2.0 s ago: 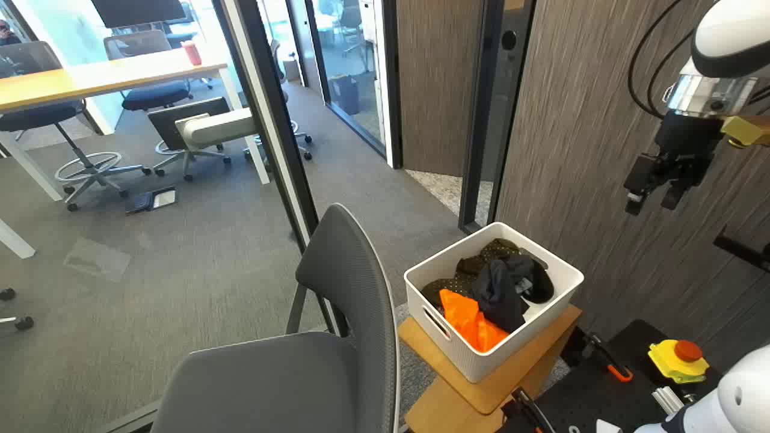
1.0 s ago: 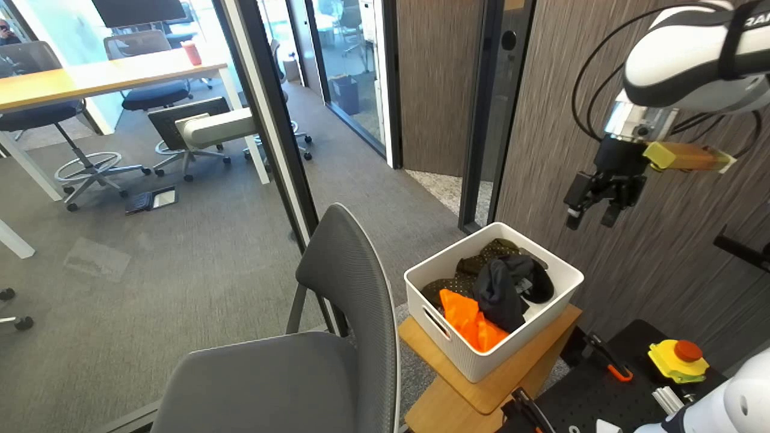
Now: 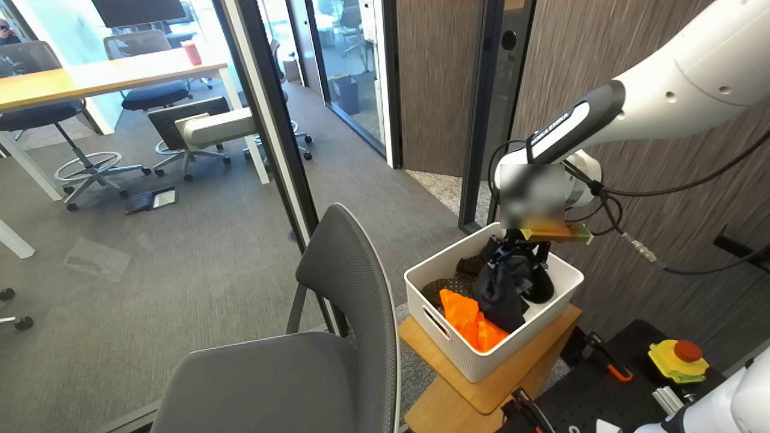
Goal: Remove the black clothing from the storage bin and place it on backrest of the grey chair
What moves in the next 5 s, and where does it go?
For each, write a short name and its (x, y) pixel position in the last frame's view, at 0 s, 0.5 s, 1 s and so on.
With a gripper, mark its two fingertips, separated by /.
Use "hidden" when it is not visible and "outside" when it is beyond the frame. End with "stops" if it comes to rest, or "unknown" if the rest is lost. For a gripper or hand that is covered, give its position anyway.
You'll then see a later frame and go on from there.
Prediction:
black clothing: (500, 293) (500, 293) (500, 293) (497, 286) (491, 276) (463, 246) (435, 215) (416, 205) (369, 235) (371, 254) (374, 259)
gripper: (526, 276)/(494, 277) (514, 276)/(484, 277) (503, 279)/(489, 280) (494, 276)/(491, 276) (479, 235)/(475, 235) (462, 176)/(458, 177) (437, 123)/(433, 125) (390, 80)/(385, 84) (285, 143)/(280, 150) (262, 199)/(260, 205) (275, 231)/(274, 236)

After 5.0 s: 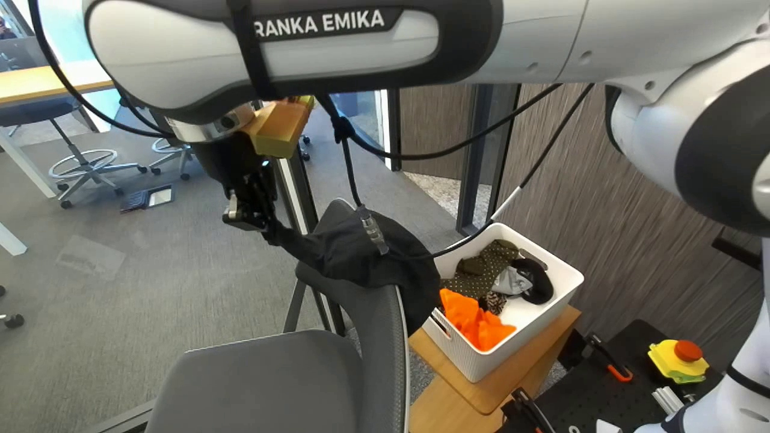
gripper: (275, 231)/(274, 236) (297, 237)/(292, 255) (303, 212)/(295, 246) (312, 210)/(308, 241) (324, 196)/(328, 225) (373, 81)/(369, 108) (458, 21)/(440, 40) (484, 53)/(457, 72) (520, 89)/(487, 109) (574, 141)/(538, 162) (627, 197)/(590, 219)

